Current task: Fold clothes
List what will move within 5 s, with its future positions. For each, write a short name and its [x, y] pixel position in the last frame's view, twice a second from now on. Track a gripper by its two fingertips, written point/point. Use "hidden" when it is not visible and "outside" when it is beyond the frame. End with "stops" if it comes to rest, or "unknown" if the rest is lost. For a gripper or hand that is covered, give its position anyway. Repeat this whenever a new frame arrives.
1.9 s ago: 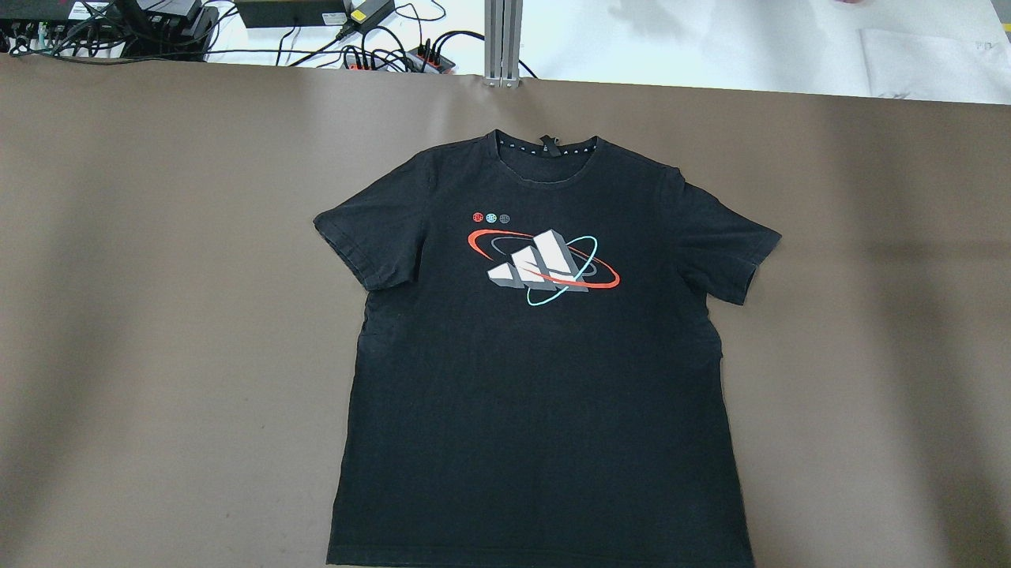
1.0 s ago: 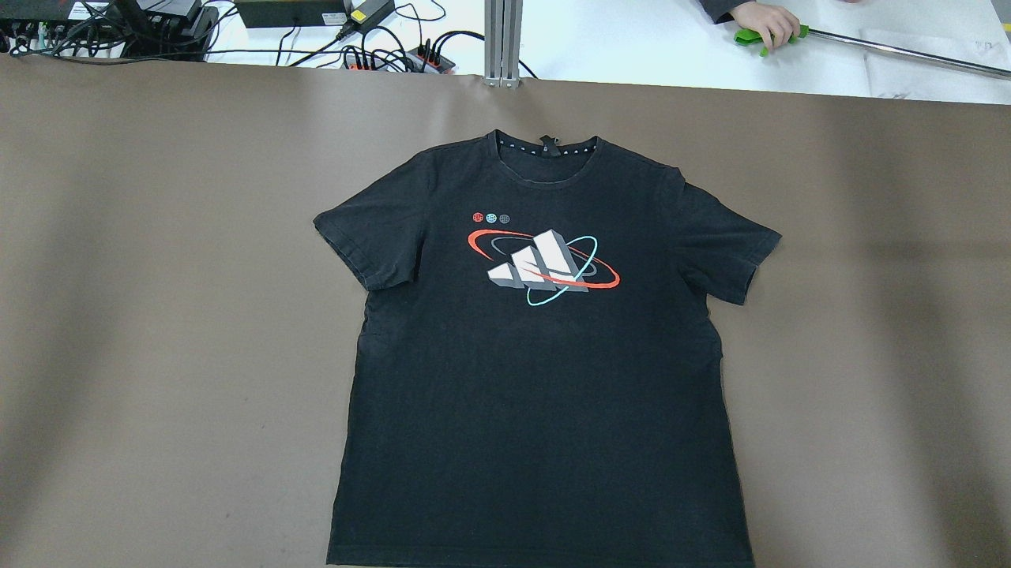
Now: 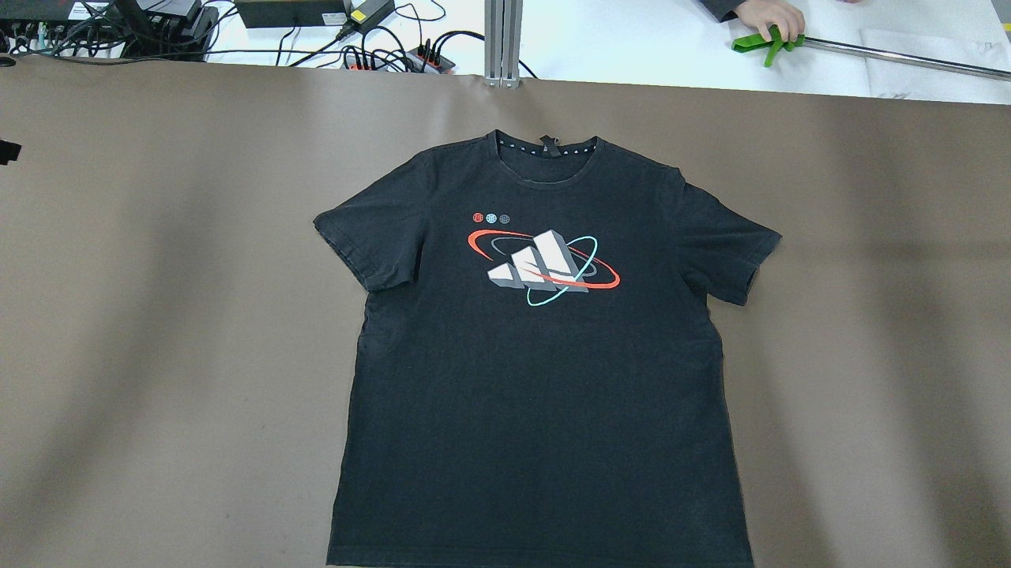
robot's left gripper: outside/[11, 152] [78, 137]/[136, 154] [166, 134]/[222, 143] [196, 128]/[251, 136] [209, 128]/[265, 136] stops
robot's right gripper: outside [911, 203]/[964, 185] [788, 217]/[838, 207] [756, 232]/[804, 223] [758, 235]/[806, 227] [755, 240]/[801, 232] [762, 238]/[769, 237] [742, 213]/[744, 213] [655, 185]/[656, 184] [603, 169]/[616, 168] [593, 171]/[643, 165]

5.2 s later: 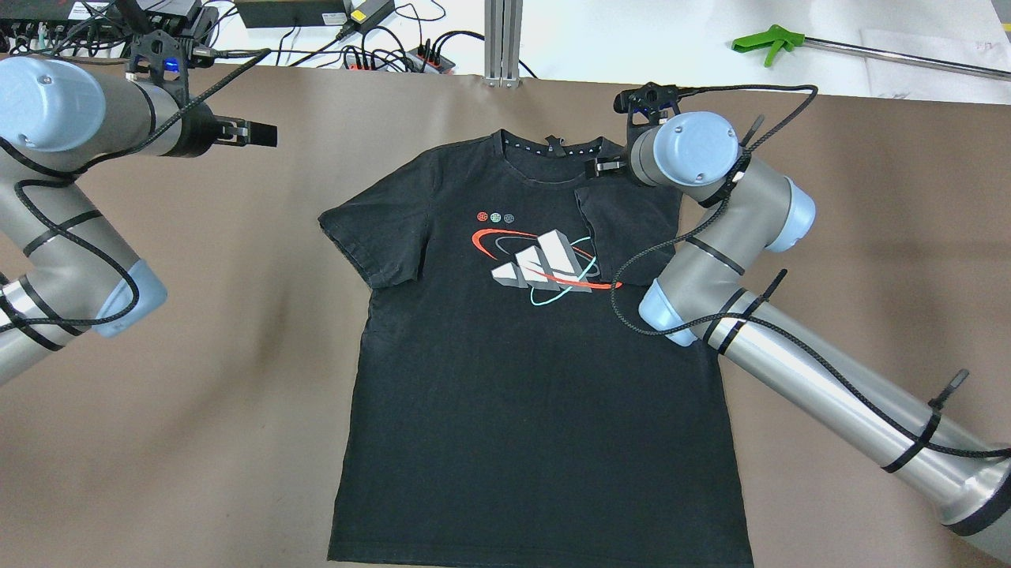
robot's left gripper: [218, 132]/[273, 138] [301, 181]/[351, 186] [309, 194]/[356, 202] [302, 199]/[348, 208] [310, 206]/[343, 212] [335, 214]/[336, 214] [355, 200]/[355, 201] [443, 181]/[444, 181] [499, 174]/[499, 174] [500, 173]/[508, 172] [477, 158]/[527, 152]
robot's right gripper: [602, 170]/[652, 164] [625, 162]/[675, 157] [628, 163]/[679, 158] [630, 164]/[681, 159] [634, 167]/[685, 162] [640, 172]/[691, 167] [643, 175]/[695, 170] [652, 183]/[703, 177] [653, 187]/[704, 181] [655, 188]/[706, 182] [644, 193]/[695, 188]

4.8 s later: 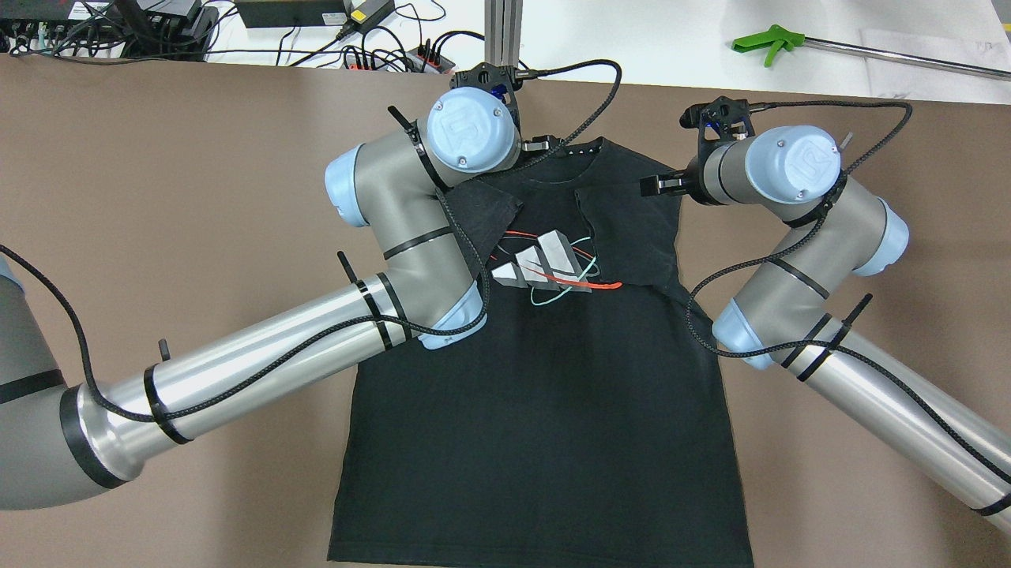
robot's left gripper: [488, 160]/[524, 156] [456, 171]/[511, 163] [365, 228]/[422, 220] [344, 284]/[403, 274] [325, 308]/[386, 299] [319, 307]/[380, 298] [316, 308]/[376, 299] [317, 309]/[377, 301] [318, 310]/[378, 302] [315, 313]/[376, 305] [292, 388]/[354, 378]
robot's right gripper: [652, 187]/[703, 182] [648, 216]/[699, 213] [703, 294]/[756, 292] [763, 362]/[816, 359] [741, 448]/[787, 448] [736, 513]/[782, 509] [723, 553]/[770, 550] [717, 566]/[763, 563] [728, 566]/[737, 566] [728, 562]/[729, 562] [727, 538]/[728, 538]

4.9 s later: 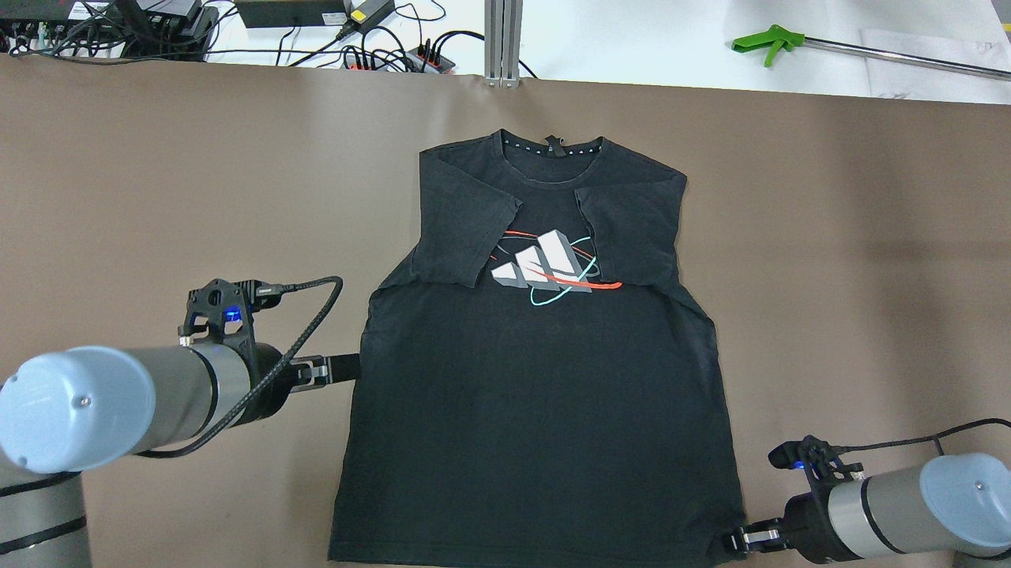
robot's left gripper: [295, 370]/[357, 361] [312, 474]/[374, 463] [322, 515]/[381, 506] [318, 517]/[372, 512] [314, 525]/[368, 521] [319, 548]/[371, 546] [346, 562]/[370, 562] [367, 566]/[367, 566] [354, 555]/[356, 555] [321, 550]/[362, 550] [322, 550]/[375, 549]
robot's right gripper: [726, 546]/[727, 546] [736, 508]/[738, 508] [741, 490]/[742, 490] [737, 486]/[738, 486] stops

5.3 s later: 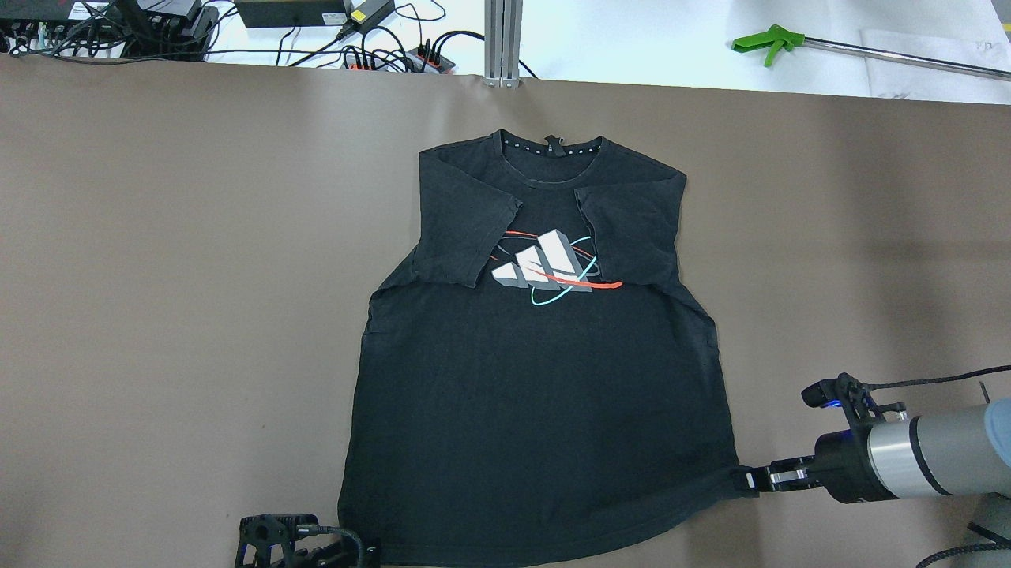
black printed T-shirt: [543, 357] [543, 357] [544, 359] [536, 406] [535, 433] [526, 411] [518, 355] [516, 346] [512, 333] [510, 317] [498, 292]
robot's left gripper: [344, 544]/[383, 543] [364, 532]/[368, 532] [365, 518]/[367, 518] outside outside [331, 499]/[332, 499] [314, 371]/[316, 370] [330, 308]/[332, 308] [335, 258]/[337, 257] [347, 209]/[349, 208] [323, 191]/[324, 190]
robot's right gripper: [735, 481]/[737, 481] [734, 480]/[736, 480] [742, 478]/[743, 478] [808, 520]/[808, 520] outside [765, 438]/[766, 438] [730, 336]/[731, 337] [699, 261]/[700, 262] [681, 223]/[682, 224] [676, 209]/[677, 210] [686, 204]/[687, 205]

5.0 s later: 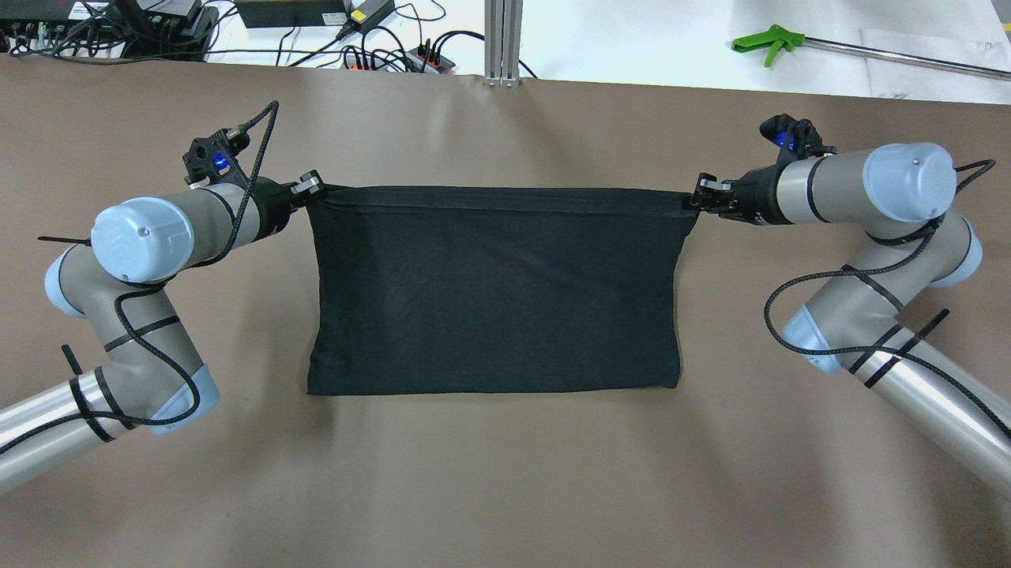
black printed T-shirt: [498, 290] [495, 290] [493, 290] [493, 289] [493, 289] [493, 289] [493, 289] [493, 289] [492, 289] [488, 303] [487, 323]
robot's left gripper: [321, 190]/[323, 189] [332, 178]/[333, 177] [336, 178]/[342, 174] [295, 164]/[333, 138] [298, 158]/[338, 129] stops
robot's right gripper: [686, 204]/[688, 204] [678, 193]/[679, 193] [665, 188]/[671, 191] [656, 185]/[696, 206] [654, 249]/[695, 269] [654, 312]/[698, 333] [648, 345]/[693, 363] [644, 358]/[682, 372] [654, 368]/[656, 369] [631, 396]/[633, 396] [577, 492]/[579, 492]

